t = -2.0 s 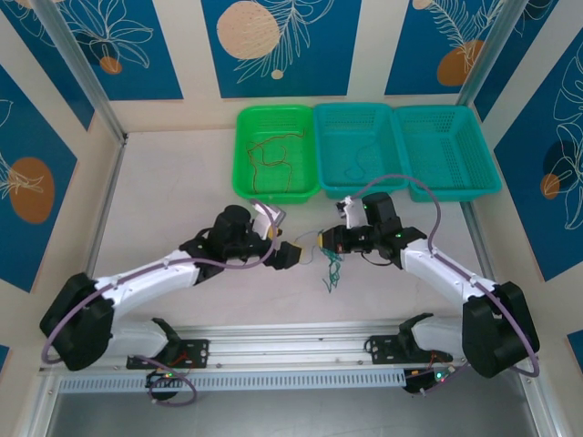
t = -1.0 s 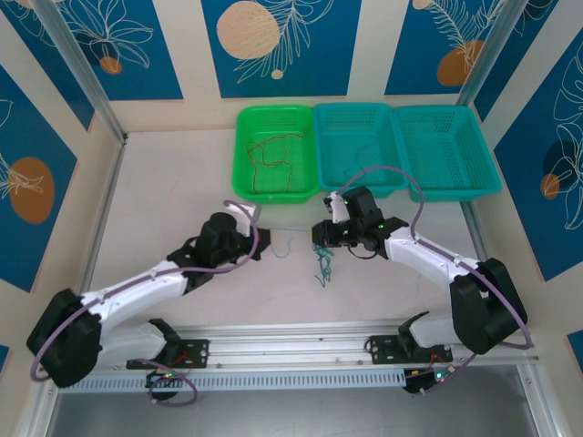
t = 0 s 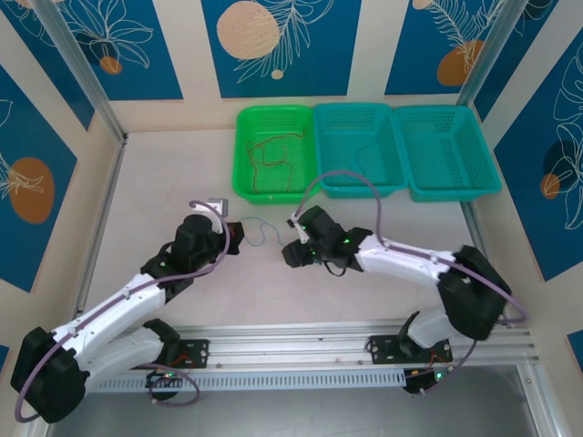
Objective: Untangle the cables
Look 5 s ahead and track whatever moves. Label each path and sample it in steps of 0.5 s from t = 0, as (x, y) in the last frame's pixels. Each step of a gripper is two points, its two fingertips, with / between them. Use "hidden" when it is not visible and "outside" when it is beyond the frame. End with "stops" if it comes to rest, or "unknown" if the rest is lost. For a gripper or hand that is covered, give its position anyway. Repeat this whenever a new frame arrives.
long light blue cable: (279, 238) (261, 229) (258, 232) (255, 234) (252, 228) (263, 213) (258, 205) (267, 193) (308, 171) (369, 156) (431, 115)
short blue cable: hidden (339, 255) hidden hidden hidden (283, 249) (285, 253) (287, 241) (276, 230) (250, 239) (234, 258)
twisted green cable: hidden hidden hidden hidden hidden (275, 248) (282, 251) (285, 240) (275, 229) (249, 236) (230, 249)
folded green cable: hidden hidden hidden hidden hidden (279, 243) (283, 248) (288, 238) (278, 227) (252, 233) (234, 244)
robot's left gripper: (241, 224)/(241, 224) (207, 222)/(207, 222) (199, 225)/(199, 225) (221, 222)/(221, 222) (220, 215)/(223, 215) (218, 221)/(239, 233) (252, 239)/(274, 252) (281, 236)/(292, 242) (276, 230)/(277, 231) (244, 238)/(250, 238) (217, 252)/(233, 250)
robot's right gripper: (288, 252)/(303, 244) (309, 246)/(319, 243) (338, 243)/(352, 244) (271, 245)/(288, 228) (244, 230)/(244, 230) (266, 187)/(266, 187) (255, 192)/(256, 192) (261, 181)/(261, 181) (331, 153)/(332, 153) (395, 141)/(396, 141) (434, 109)/(434, 110)

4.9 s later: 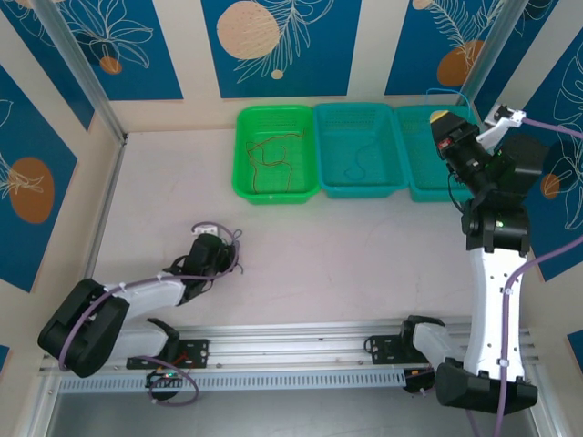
long light blue cable: (433, 120) (412, 87) (375, 81) (345, 127) (339, 148) (343, 154) (346, 160) stops
robot's left gripper: (217, 251)/(231, 249) (211, 232)/(239, 232) (212, 235)/(240, 235) (212, 235)/(240, 235) (211, 235)/(239, 235) (211, 235)/(239, 234) (210, 235)/(238, 235) (202, 240)/(232, 237) (210, 242)/(218, 239) (209, 247)/(221, 243) (216, 253)/(219, 252)
robot's right gripper: (434, 114)/(434, 114) (420, 74)/(420, 74) (395, 42)/(395, 42) (345, 108)/(346, 108) (299, 149)/(300, 149) (324, 141)/(324, 142) (346, 140)/(358, 154) (313, 160)/(331, 165) (252, 236)/(267, 230) (249, 247)/(264, 238) (231, 244)/(246, 238)

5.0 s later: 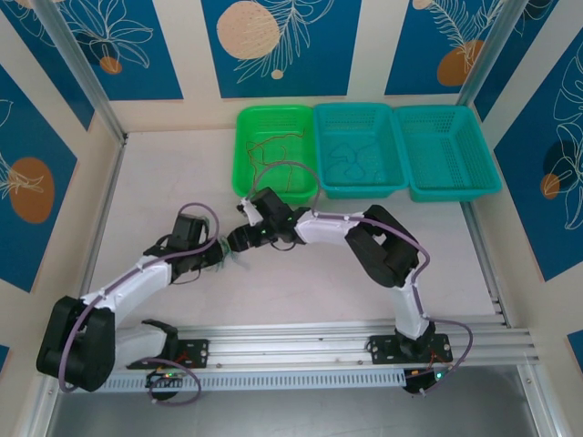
short blue cable: (235, 255) (244, 250) (251, 252) (257, 252) (291, 240) (324, 210) (355, 147) (358, 143) stops
twisted green cable: (221, 257) (227, 258) (232, 260) (235, 259) (231, 260) (237, 268) stops
folded green cable: (226, 248) (230, 249) (236, 250) (239, 249) (237, 249) (248, 254) (251, 254) (251, 254) (249, 254) (248, 253) (254, 247)
robot's left gripper: (217, 252)/(219, 252) (223, 256)/(223, 256) (232, 260)/(232, 260) (232, 257)/(232, 257) (225, 259)/(225, 259) (226, 256)/(239, 256) (216, 243)/(243, 243) (217, 264)/(235, 258) (224, 278)/(234, 276) (224, 278)/(230, 277) (223, 277)/(223, 277)
robot's right gripper: (231, 244)/(246, 237) (235, 238)/(252, 238) (241, 232)/(254, 235) (247, 234)/(250, 235) (286, 222)/(287, 222) (327, 187)/(327, 187) (356, 134)/(360, 140) (327, 150)/(339, 156) (261, 233)/(274, 228) (252, 252)/(266, 245) (266, 240)/(266, 240)

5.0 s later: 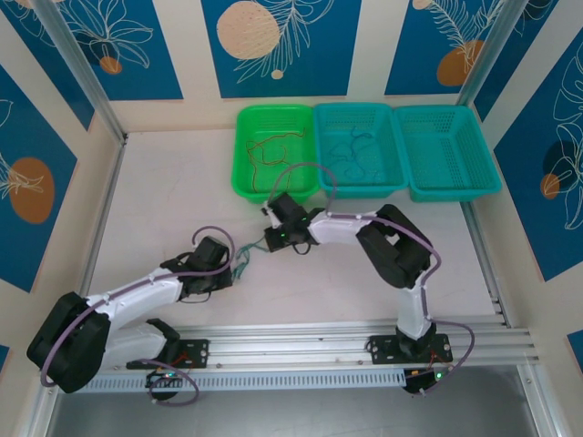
twisted green cable: (239, 264) (233, 261) (258, 246) (261, 244) (262, 241) (261, 238) (317, 215) (335, 179) (403, 156) (417, 165) (416, 169)
folded green cable: (254, 247) (310, 243) stops
robot's left gripper: (223, 277)/(223, 277) (215, 274)/(215, 274) (248, 255)/(248, 255) (253, 251)/(253, 251) (252, 250)/(252, 250) (248, 249)/(248, 249) (213, 251)/(213, 251) (230, 244)/(240, 244) (257, 247)/(265, 252) (259, 243)/(270, 246) (265, 243)/(276, 246)
robot's right gripper: (270, 239)/(271, 238) (327, 237)/(332, 238) (280, 220)/(293, 220) (264, 234)/(272, 234) (276, 227)/(287, 228) (275, 225)/(275, 225) (348, 217)/(348, 217) (345, 193)/(346, 193) (428, 161)/(428, 162) (413, 151)/(416, 168) (336, 214)/(351, 221)

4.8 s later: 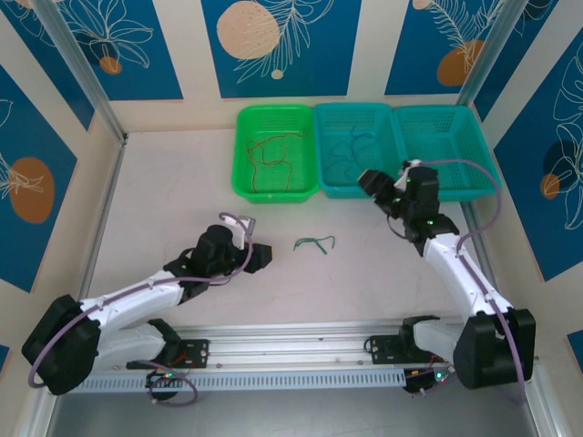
folded green cable: (314, 243) (314, 243) (311, 241) (313, 224) (364, 191) (417, 161) (425, 161) stops
robot's left gripper: (261, 246)/(272, 249) (273, 248)/(283, 251) (274, 250)/(286, 255) (276, 247)/(295, 258) (273, 246)/(293, 259) (268, 241)/(288, 255) (246, 241)/(272, 250) (222, 226)/(255, 233) (182, 213)/(218, 214) (176, 216)/(211, 219) (171, 213)/(205, 215)
robot's right gripper: (364, 177)/(376, 188) (328, 236)/(345, 241) (330, 243)/(330, 243) (330, 232)/(331, 233) (375, 200)/(375, 200) (423, 162)/(423, 163) (430, 149)/(432, 159) (367, 168)/(378, 173) (364, 200)/(394, 204) (381, 196)/(411, 200) (374, 205)/(404, 207)

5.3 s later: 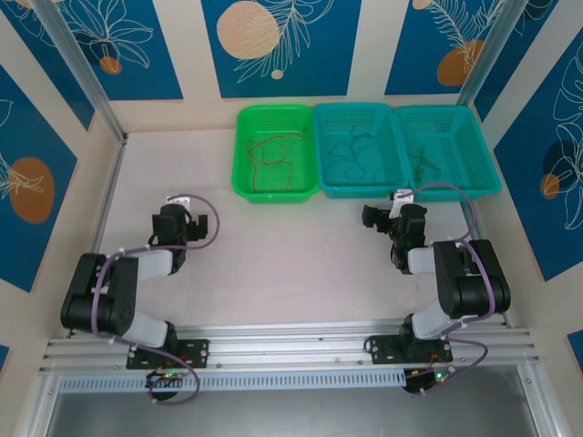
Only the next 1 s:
robot's left gripper: (166, 216)/(198, 217) (174, 212)/(205, 214) (177, 208)/(208, 211)

